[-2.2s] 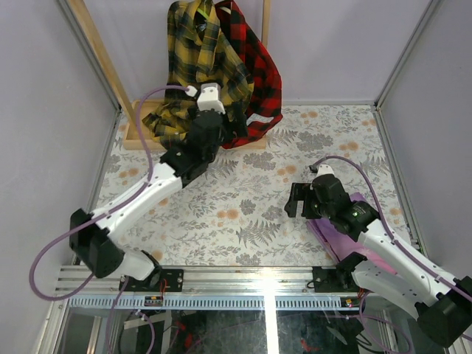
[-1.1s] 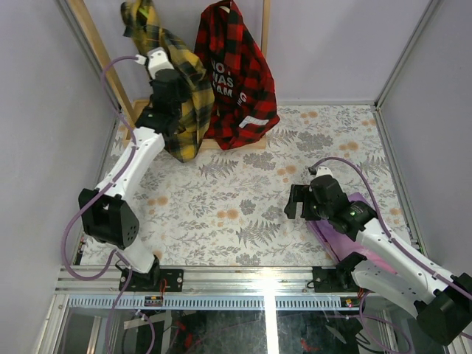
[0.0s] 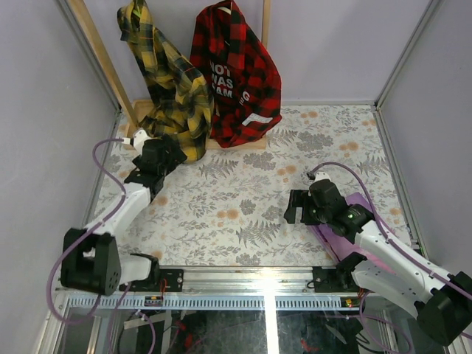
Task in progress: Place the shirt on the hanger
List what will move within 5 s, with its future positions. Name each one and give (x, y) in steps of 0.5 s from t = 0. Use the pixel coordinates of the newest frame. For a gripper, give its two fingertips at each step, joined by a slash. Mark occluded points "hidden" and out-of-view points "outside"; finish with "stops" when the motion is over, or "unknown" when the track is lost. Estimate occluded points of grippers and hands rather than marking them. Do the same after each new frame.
yellow plaid shirt: (172, 88) (172, 88) (172, 88) (170, 82) (169, 80) (169, 81) (169, 81) (170, 80) (177, 81) (187, 86) (187, 86)
left gripper: (167, 139)/(184, 157) (167, 140)/(182, 153) (167, 136)/(176, 150) (169, 117)/(176, 124) (168, 104)/(176, 113) (137, 87)/(157, 101) (124, 50)/(152, 62) (152, 22)/(179, 35) (182, 27)/(205, 41) (200, 38)/(218, 53) (167, 38)/(185, 49)

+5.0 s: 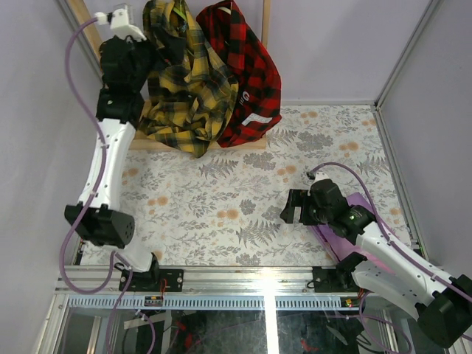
left gripper: (164, 38)/(183, 49) (181, 75)/(200, 85) (190, 73)/(205, 80) (193, 57)/(202, 62) (189, 47)/(196, 51) (184, 51)/(190, 56) (185, 52)/(190, 57) (194, 52)/(198, 56) (193, 38)/(196, 41) (187, 34)/(191, 38) (176, 41)/(183, 45)

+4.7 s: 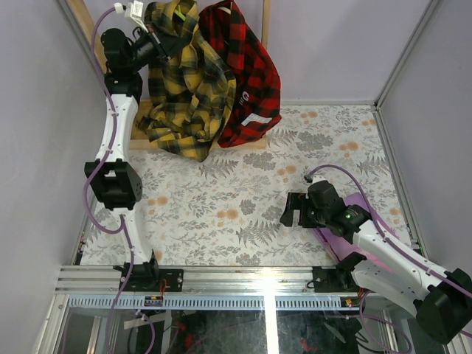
left gripper: (184, 40)/(188, 44) (168, 42)/(179, 46) (163, 30)/(176, 39) (166, 34)/(175, 45) (167, 38)/(173, 50) (167, 44)/(172, 56) (169, 47)/(176, 61) (146, 46)/(167, 70) (140, 116)/(167, 132) (155, 141)/(176, 154) (162, 138)/(176, 148)

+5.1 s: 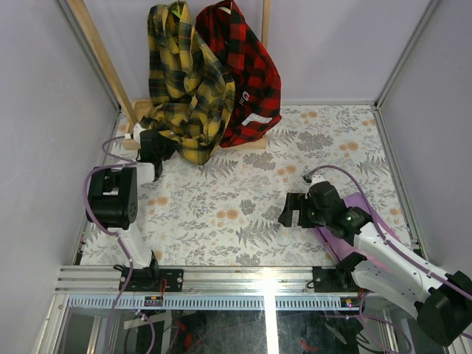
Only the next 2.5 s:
left gripper: (164, 136)/(176, 145) (173, 117)/(181, 123) (178, 111)/(186, 118) (153, 82)/(171, 105) (146, 122)/(169, 139) (145, 153)/(165, 165)
right gripper: (284, 224)/(301, 226) (285, 225)/(302, 226) (285, 226)/(302, 226) (288, 223)/(305, 224) (304, 211)/(322, 213) (325, 210)/(343, 214)

